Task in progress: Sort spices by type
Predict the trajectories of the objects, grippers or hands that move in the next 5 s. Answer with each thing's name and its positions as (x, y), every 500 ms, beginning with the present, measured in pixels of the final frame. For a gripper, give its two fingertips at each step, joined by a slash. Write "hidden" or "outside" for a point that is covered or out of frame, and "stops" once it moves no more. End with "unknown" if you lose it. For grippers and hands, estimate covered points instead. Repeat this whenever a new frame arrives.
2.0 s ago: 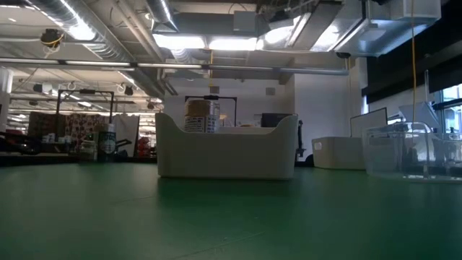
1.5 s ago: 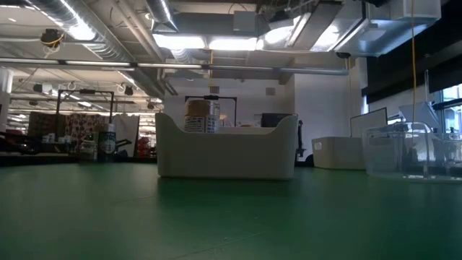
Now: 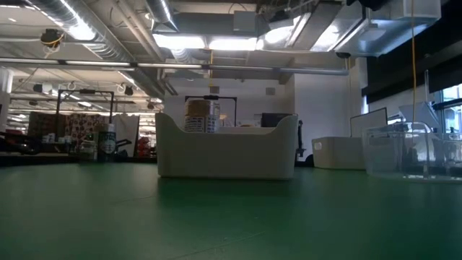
gold-lidded spice jar with white label: hidden hidden hidden (249, 40) (263, 80) (265, 112) (262, 130) (261, 132) (243, 135) (239, 136) (239, 136)
robot's left gripper: outside outside outside (136, 18)/(149, 2) (140, 21)/(151, 13) (147, 30)/(164, 27) (149, 40)/(166, 42) (152, 40)/(168, 43) (153, 41)/(168, 44) (156, 50)/(172, 50) (153, 80)/(172, 82)
robot's right gripper: outside outside outside (250, 49)/(250, 40) (265, 78)/(264, 83) (265, 110)/(267, 116) (261, 130)/(264, 132) (262, 131)/(265, 133) (263, 123)/(266, 125) (282, 61)/(282, 69) (268, 71)/(271, 73)

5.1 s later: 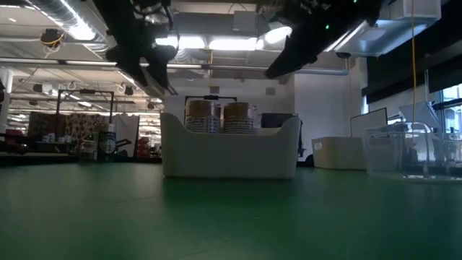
robot's left gripper: (148, 85)/(167, 88) (134, 83)/(153, 90) (120, 91)/(137, 102) (106, 109)/(121, 123) (102, 115)/(118, 129) (103, 121)/(117, 136) (104, 126)/(117, 141) (113, 126)/(125, 140) (116, 115)/(128, 128) (114, 117)/(127, 126) (108, 124)/(121, 132)
robot's right gripper: (265, 75)/(269, 78) (261, 73)/(269, 75) (263, 77)/(269, 75) (268, 84)/(273, 82) stops

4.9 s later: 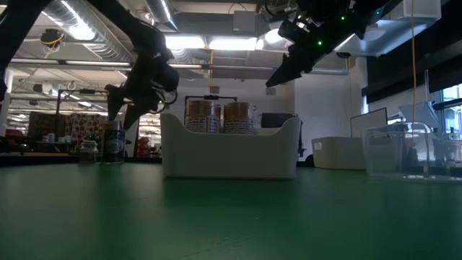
gold-lidded spice jar with dark label: (113, 142) (114, 142) (115, 141) (130, 110) (144, 80) (168, 56) (192, 32) (215, 40) (219, 85) (217, 117) (218, 130)
robot's left gripper: (110, 121)/(124, 129) (106, 134)/(120, 142) (108, 139)/(119, 146) (118, 127)/(127, 132) (141, 88)/(148, 86) (159, 69)/(161, 62) (186, 40)/(185, 21) (213, 48)/(212, 27) (214, 92)/(217, 88) (212, 113)/(212, 114) (215, 122)/(214, 126)

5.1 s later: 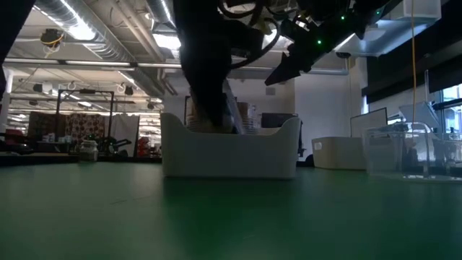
robot's left gripper: (218, 123)/(219, 126) (224, 124)/(230, 126) (220, 110)/(225, 110) (219, 106)/(222, 106) (199, 66)/(201, 57) (142, 36)/(139, 24) (113, 49)/(112, 39) (133, 46)/(131, 31) (104, 36)/(91, 7) (5, 47)/outside outside
robot's right gripper: (266, 83)/(270, 83) (266, 83)/(270, 82) (266, 83)/(270, 82) (266, 83)/(270, 82) (266, 84)/(270, 83) (266, 84)/(270, 83) (266, 84)/(270, 83) (258, 71)/(262, 73) (248, 41)/(248, 49) (245, 26)/(243, 36) (243, 17)/(242, 29)

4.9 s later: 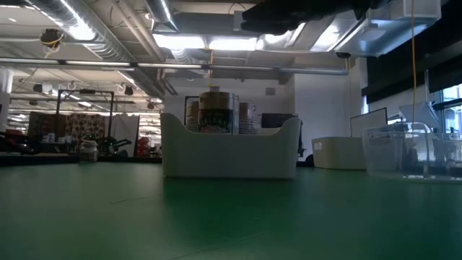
robot's left gripper: outside outside outside outside outside outside outside outside outside outside (88, 87)/(75, 78)
robot's right gripper: (243, 17)/(242, 28) (242, 20)/(241, 35) (242, 21)/(241, 35) (242, 21)/(241, 36) (242, 21)/(241, 36) (242, 20)/(241, 36) (242, 20)/(241, 36) (242, 20)/(241, 36) (242, 20)/(241, 36) (241, 18)/(241, 34) (252, 12)/(244, 38)

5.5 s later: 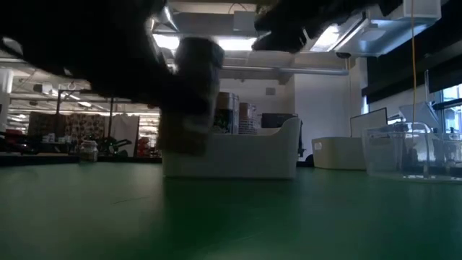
black-capped bottle of yellow-brown spice: (191, 97) (201, 129) (200, 131) (200, 131) (200, 131) (202, 127) (217, 117) (287, 84) (357, 52) (352, 68) (349, 78)
robot's left gripper: (207, 109)/(207, 107) (218, 137)/(221, 139) (218, 124)/(221, 124) (158, 98)/(140, 89) (120, 161)/(104, 168) (122, 160)/(107, 165) (122, 160)/(109, 163) (122, 161)/(109, 163) (121, 161)/(108, 164) (122, 161)/(111, 163) (124, 161)/(112, 163)
robot's right gripper: (255, 29)/(252, 50) (272, 15)/(259, 51) (272, 15)/(259, 52) (228, 36)/(226, 68) (188, 61)/(192, 88) (186, 93)/(190, 113) (194, 49)/(194, 67) outside (339, 37)/(344, 39) (346, 60)/(356, 57) (323, 79)/(334, 76)

